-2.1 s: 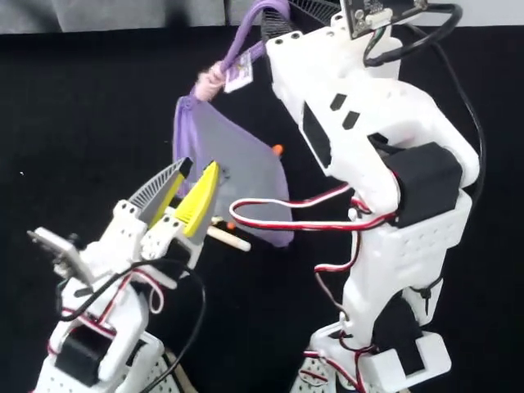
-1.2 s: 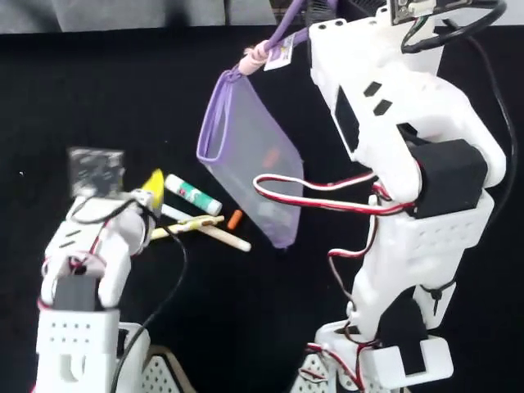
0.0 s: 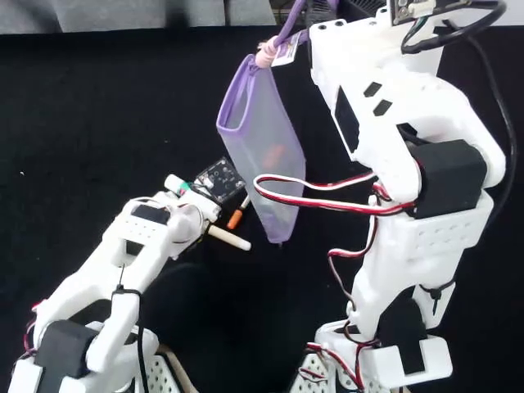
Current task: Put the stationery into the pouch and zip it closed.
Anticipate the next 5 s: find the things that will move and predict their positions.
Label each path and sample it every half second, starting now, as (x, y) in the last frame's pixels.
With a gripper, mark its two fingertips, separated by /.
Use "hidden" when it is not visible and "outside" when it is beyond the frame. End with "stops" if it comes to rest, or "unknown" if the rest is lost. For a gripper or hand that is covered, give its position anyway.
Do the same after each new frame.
purple mesh pouch: (263, 147) (258, 153) (250, 153) (245, 152) (246, 151) (258, 151) (260, 151) (270, 153) (271, 153) (266, 150) (284, 154)
pale yellow pen: hidden hidden (139, 145) (132, 137) (142, 117) (138, 98) (155, 93) (211, 125) (240, 156) (244, 167) (266, 172)
left gripper: (170, 221)/(190, 232) (187, 164)/(199, 170) (124, 129)/(143, 124) (114, 121)/(130, 116) (120, 98)/(136, 93) (116, 79)/(131, 74) (138, 74)/(152, 68) (197, 104)/(215, 99) (220, 107)/(248, 108) (138, 85)/(170, 79) (136, 140)/(164, 134)
right gripper: (313, 0)/(323, 0) (311, 0)/(322, 0) (311, 0)/(322, 0) (308, 3)/(320, 0) (309, 3)/(321, 0) (318, 2)/(331, 0) (319, 6)/(331, 4) (319, 7)/(331, 5) (319, 7)/(331, 5) (346, 1)/(358, 1) (446, 0)/(459, 0)

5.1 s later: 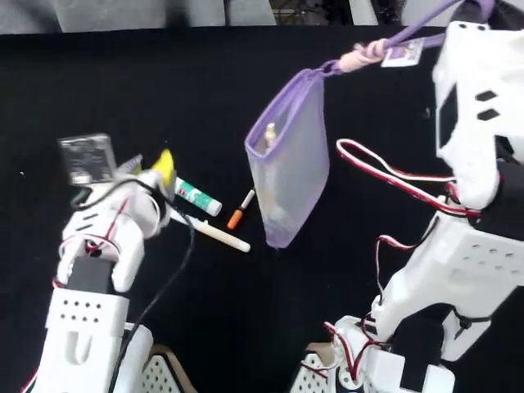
pale yellow pen: (271, 174) (287, 168) (286, 160) stops
white and cream pen: (201, 226) (201, 226) (201, 225) (201, 224) (201, 225) (201, 225) hidden hidden hidden (121, 70) (134, 49)
orange-capped marker: (255, 188) (255, 188) (255, 186) (259, 182) (259, 182) (259, 182) (260, 179) (261, 176) stops
green and white glue stick: (193, 195) (193, 195) (193, 195) hidden hidden (193, 195) hidden hidden hidden (203, 178) (203, 178)
left gripper: (141, 156)/(168, 150) (169, 192)/(195, 201) (173, 210)/(195, 227) (172, 213)/(187, 234) (181, 210)/(189, 239) (189, 212)/(191, 237) (185, 204)/(186, 224) (172, 189)/(177, 205) (160, 174)/(168, 185) (124, 78)/(140, 74) (149, 61)/(165, 54)
right gripper: (470, 0)/(483, 0) (470, 0)/(483, 0) (455, 0)/(468, 0) (455, 0)/(468, 0) (455, 0)/(468, 0) (455, 0)/(468, 0) (455, 1)/(468, 0) (454, 2)/(467, 0) (454, 2)/(466, 0) (453, 5)/(465, 3) (447, 13)/(459, 10)

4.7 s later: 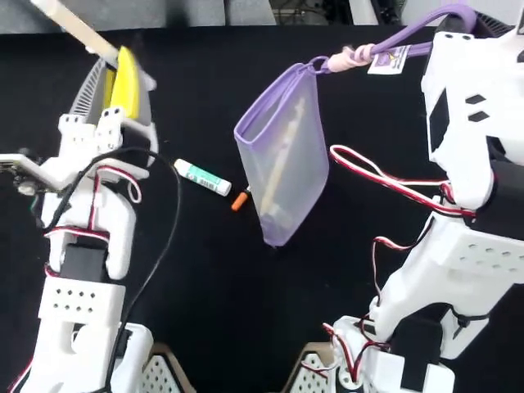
purple mesh pouch: (283, 152) (287, 154) (291, 155) (294, 156) (294, 154) (288, 153) (283, 152) (290, 153) (294, 154) (297, 156) (304, 160)
pale yellow pen: (283, 157) (287, 159) (289, 161) (290, 162) (290, 162) (287, 161) (284, 160) (288, 159) (290, 162) (290, 168) (295, 172)
white and cream pen: (94, 42) (161, 54) (220, 86) (269, 111) (284, 129) (272, 149) (260, 170) (272, 164) (283, 166) (293, 173) (298, 179)
left gripper: (107, 54)/(124, 47) (177, 66)/(192, 59) (226, 95)/(245, 93) (265, 110)/(289, 114) (265, 102)/(295, 108) (230, 93)/(262, 94) (196, 84)/(230, 80) (238, 84)/(258, 84) (220, 105)/(238, 105) (161, 140)/(185, 137) (184, 151)/(213, 153)
right gripper: (452, 7)/(464, 5) (443, 16)/(455, 14) (438, 27)/(451, 24) (435, 33)/(448, 30) (435, 33)/(448, 30) (434, 32)/(447, 30) (434, 32)/(447, 29) (444, 33)/(458, 30) (461, 31)/(474, 29) (482, 29)/(495, 27) (508, 34)/(521, 32)

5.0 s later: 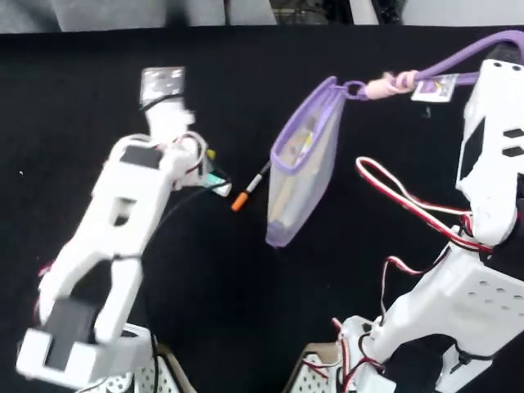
purple mesh pouch: (304, 160) (383, 221) (385, 215) (386, 219) (359, 191) (288, 198) (264, 234) (288, 249) (247, 205) (321, 172) (313, 183)
pale yellow pen: (295, 172) (370, 216) (384, 223) (399, 255) (391, 205) (321, 198) (262, 227) (276, 242) (233, 201) (348, 178) (332, 190)
white and cream pen: (298, 179) (373, 221) (397, 260) (397, 265) (381, 209) (315, 206) (262, 232) (276, 244) (232, 205) (340, 188) (326, 200)
orange-capped marker: (262, 172) (262, 172) (264, 172) hidden hidden (45, 69) (45, 69) (59, 66) (103, 49) (11, 90) (9, 97)
left gripper: (184, 151)/(213, 153) (244, 160)/(269, 169) (266, 156)/(288, 167) (278, 157)/(291, 165) (209, 94)/(223, 97) (86, 51)/(100, 49) (36, 34)/(51, 29) (50, 31)/(65, 26) (92, 11)/(110, 8) outside outside
right gripper: (508, 34)/(521, 32) outside outside outside (458, 16)/(472, 14) (316, 30)/(330, 24) (328, 60)/(342, 52) (358, 11)/(372, 6) (350, 0)/(363, 0) (373, 0)/(385, 0) outside

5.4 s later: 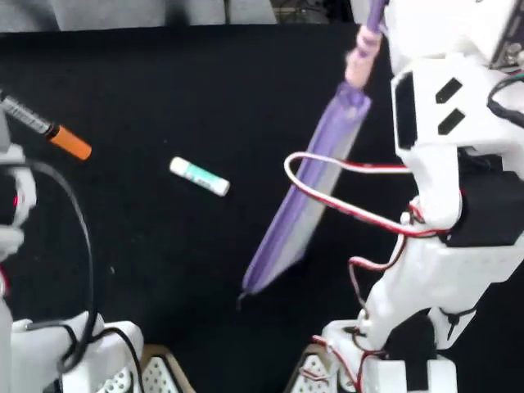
purple mesh pouch: (306, 192) (294, 178) (281, 164) (282, 178) (286, 200) (291, 212) (299, 209) (298, 210) (292, 213) stops
pale yellow pen: (319, 201) (311, 175) (303, 148) (298, 165) (293, 192) (293, 207) (300, 203) (299, 204) (293, 208) hidden hidden
white and cream pen: (315, 209) (308, 183) (300, 157) (293, 169) (287, 191) (287, 204) (297, 203) (295, 202) (287, 201) hidden (292, 210)
orange-capped marker: (7, 102) (11, 99) (15, 96) (82, 89) (164, 82) (220, 85) (236, 104) (245, 108) (251, 117) (267, 170) (276, 183)
left gripper: outside outside outside outside outside (206, 58)/(224, 53) (224, 81)/(244, 79) (234, 88)/(254, 87) (246, 93)/(268, 95) (259, 120)/(292, 129) (165, 97)/(196, 91)
right gripper: outside outside (300, 0)/(314, 0) (325, 34)/(338, 32) (356, 76)/(368, 73) (377, 101)/(388, 96) (383, 98)/(395, 94) (385, 97)/(396, 93) (382, 97)/(394, 93) (383, 94)/(394, 90) (403, 82)/(414, 78)

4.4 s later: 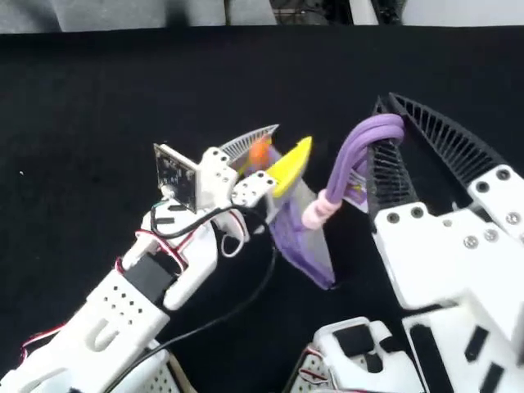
orange-capped marker: (265, 168) (274, 181) (278, 190) (274, 195) (274, 195) (274, 195) (274, 195) (274, 195) (274, 195) hidden hidden
green and white glue stick: hidden hidden (200, 176) (200, 176) (201, 175) (202, 167) (201, 167) (203, 139) (204, 111) (227, 132) (259, 177)
left gripper: (278, 124)/(311, 137) (184, 102)/(215, 98) (141, 111)/(169, 95) (176, 168)/(199, 143) (182, 182)/(199, 160) (185, 170)/(195, 156) (184, 169)/(194, 156) (181, 127)/(194, 116) (177, 85)/(193, 76) (201, 103)/(225, 97) (238, 151)/(271, 150)
right gripper: (379, 97)/(390, 93) (399, 84)/(410, 80) (410, 70)/(420, 66) (406, 52)/(417, 48) (406, 52)/(417, 48) (406, 52)/(417, 48) (406, 52)/(417, 48) (406, 52)/(416, 48) (405, 52)/(416, 48) (401, 52)/(412, 49) (396, 52)/(407, 49)

